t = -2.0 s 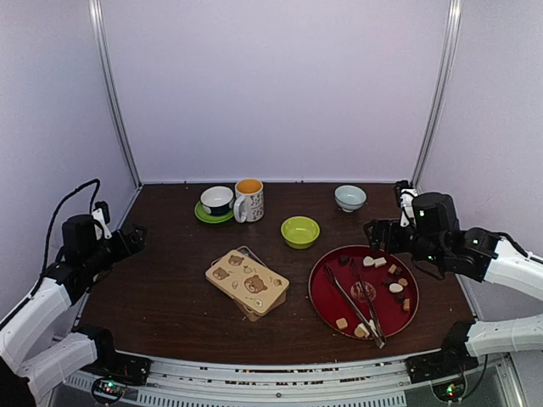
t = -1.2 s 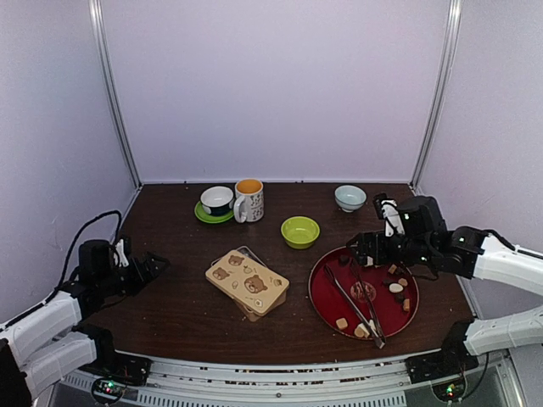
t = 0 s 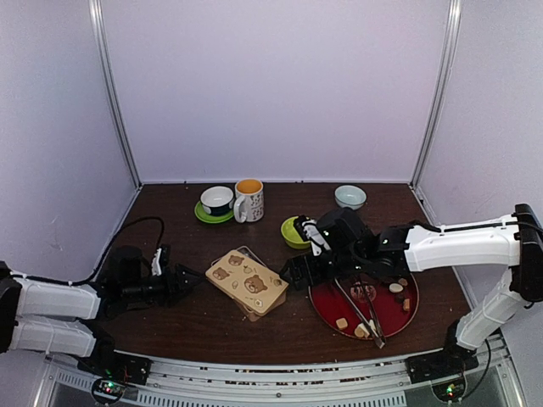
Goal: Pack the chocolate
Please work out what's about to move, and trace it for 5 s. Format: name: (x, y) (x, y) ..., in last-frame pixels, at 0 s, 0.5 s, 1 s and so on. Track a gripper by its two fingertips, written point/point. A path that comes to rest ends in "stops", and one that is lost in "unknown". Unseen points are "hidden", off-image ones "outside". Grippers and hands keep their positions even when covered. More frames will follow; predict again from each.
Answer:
bear-print tin lid: (247, 280) (247, 280) (249, 281) (250, 282) (250, 277) (241, 256) (189, 243) (155, 260) (165, 261) (176, 275) hidden
left gripper: (205, 275)/(202, 280) (215, 263)/(209, 271) (216, 269)/(213, 272) (218, 270)/(216, 272) (217, 257)/(216, 261) (204, 232)/(202, 236) (168, 216)/(166, 220) (151, 233)/(150, 238) (177, 235)/(175, 239) (186, 274)/(185, 278) (196, 297)/(194, 301)
right gripper: (280, 273)/(294, 289) (280, 273)/(294, 289) (280, 273)/(294, 289) (280, 273)/(294, 289) (282, 271)/(296, 288) (289, 266)/(303, 283) (290, 260)/(305, 279) (292, 259)/(307, 279) stops

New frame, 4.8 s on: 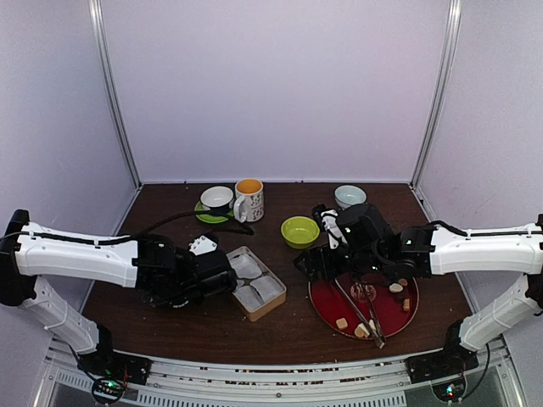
tin box with white paper cups: (249, 283) (249, 283) (249, 283) (249, 283) (249, 283) (260, 282) (272, 280) (273, 282) stops
left gripper: (193, 293)/(192, 297) (201, 305)/(199, 309) (213, 313)/(209, 321) (221, 311)/(215, 323) (207, 287)/(201, 302) (210, 277)/(204, 292) (213, 269)/(208, 284) (207, 262)/(200, 278) (200, 254)/(192, 272) (195, 248)/(187, 268) (196, 248)/(187, 267)
right gripper: (294, 262)/(310, 282) (293, 265)/(308, 284) (285, 270)/(298, 288) (273, 275)/(283, 291) (270, 276)/(277, 291) (279, 281)/(285, 296) (293, 289)/(299, 302) (312, 301)/(324, 308) (332, 313)/(348, 313) (345, 322)/(365, 317) (353, 317)/(370, 312)

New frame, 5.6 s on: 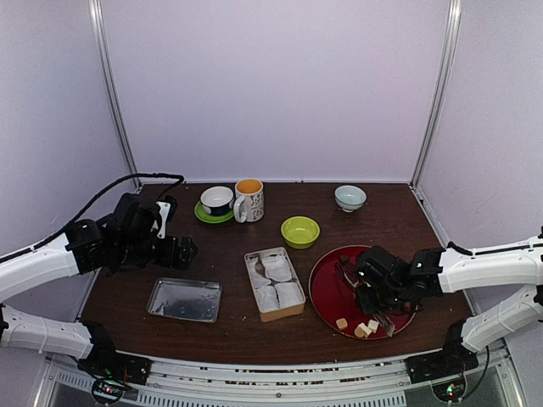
metal tongs: (365, 295) (370, 265) (389, 248) (389, 257) (375, 281) (372, 285) (370, 284) (368, 280) (365, 277) (349, 278) (328, 278)
dark chocolate piece: (344, 259) (344, 259) (344, 259) (344, 259) (344, 259) (344, 259) (344, 259) (343, 259) (336, 251) (313, 252) (289, 254)
left gripper: (197, 247)/(187, 266) (201, 246)/(191, 265) (202, 245)/(192, 265) (201, 243)/(191, 263) (199, 241)/(188, 261) (195, 240)/(184, 262) (182, 237)/(173, 258) (157, 228)/(154, 246) (167, 227)/(162, 247) (173, 234)/(165, 254) (170, 227)/(163, 251)
right gripper: (361, 311)/(375, 306) (375, 288)/(366, 271) (396, 275)/(384, 255) (393, 280)/(388, 263) (372, 295)/(381, 285) (369, 297)/(379, 287) (366, 293)/(377, 285) (364, 288)/(375, 281) (360, 283)/(370, 275) (344, 285)/(354, 274) (323, 285)/(334, 274)

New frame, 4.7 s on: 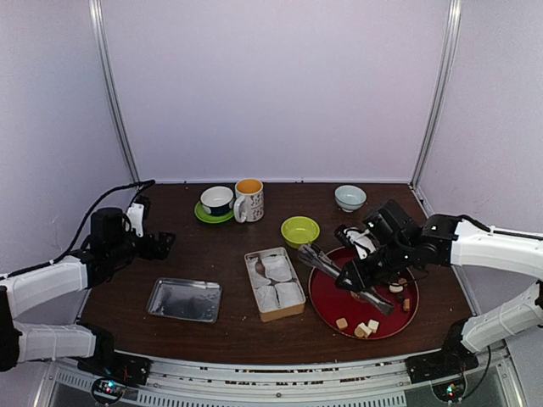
metal tongs: (344, 278) (321, 278) (316, 276) (316, 278) (316, 283) (311, 282) (312, 281) (312, 279) (310, 275) (311, 275) (318, 277)
dark chocolate piece: (305, 253) (280, 254) (276, 251) (275, 254) (277, 262) (276, 263) (277, 263) (278, 266) (279, 272) stops
left gripper: (175, 236)/(165, 257) (168, 223)/(161, 248) (156, 216)/(152, 243) (143, 228)/(142, 254) (141, 249)/(141, 274) (145, 253)/(143, 279) (149, 253)/(146, 280) (153, 254)/(147, 281) (155, 257)/(148, 284) (161, 258)/(151, 285) (162, 259)/(152, 286)
right gripper: (339, 286)/(349, 274) (316, 284)/(326, 274) (311, 282)/(321, 272) (311, 285)/(321, 274) (311, 289)/(321, 279) (307, 289)/(316, 278) (307, 289)/(317, 277) (307, 287)/(317, 275) (304, 283)/(315, 271) (304, 282)/(315, 270) (312, 285)/(323, 273)

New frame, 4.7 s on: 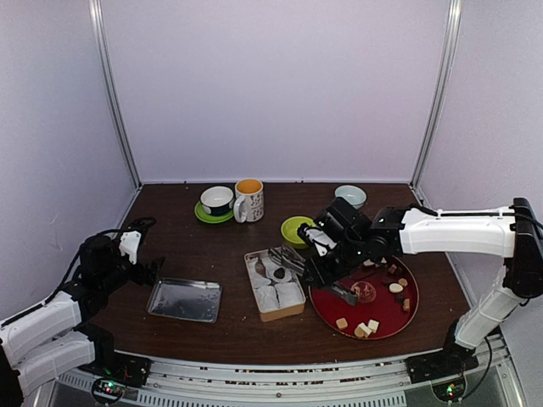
metal tongs: (311, 275) (321, 277) (337, 282) (362, 286) (380, 286) (385, 289) (387, 295) (385, 294) (382, 292) (378, 287) (365, 284)
white chocolate piece: (368, 261) hidden hidden hidden (368, 261) (368, 261) (368, 261) (368, 261) (368, 261) (361, 259) (341, 254)
left gripper: (164, 258)/(154, 284) (160, 259)/(151, 286) (160, 261)/(150, 288) (163, 263)/(152, 290) (164, 266)/(153, 292) (165, 267)/(153, 293) stops
right gripper: (305, 282)/(316, 270) (315, 286)/(326, 274) (331, 291)/(342, 279) (356, 295)/(367, 283) (374, 294)/(385, 283) (379, 296)/(390, 287) (381, 302)/(393, 292) (380, 300)/(391, 291) (377, 296)/(388, 288) (373, 291)/(384, 284) (358, 288)/(370, 280)

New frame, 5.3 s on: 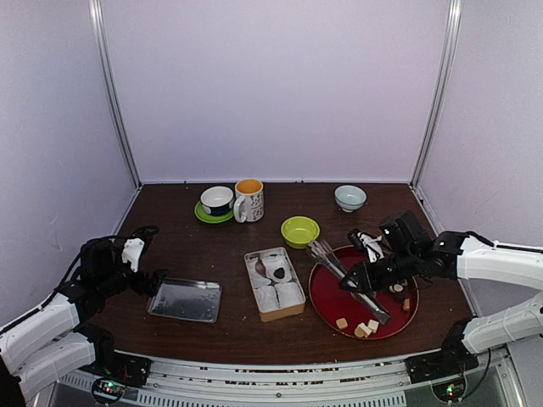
metal tongs: (348, 282) (310, 289) (297, 295) (289, 288) (288, 287) (288, 285) (286, 283) (294, 281) (303, 281) (310, 299) (305, 299)
white chocolate piece: (316, 249) (269, 262) (259, 270) (255, 262) hidden hidden hidden hidden (255, 276) stops
right gripper: (341, 287)/(353, 277) (303, 296)/(315, 286) (290, 302)/(302, 291) (282, 293)/(294, 284) (281, 292)/(294, 283) (280, 291)/(293, 281) (278, 290)/(291, 279) (286, 288)/(299, 277) (294, 288)/(308, 277) (303, 305)/(314, 295) (298, 306)/(309, 295)

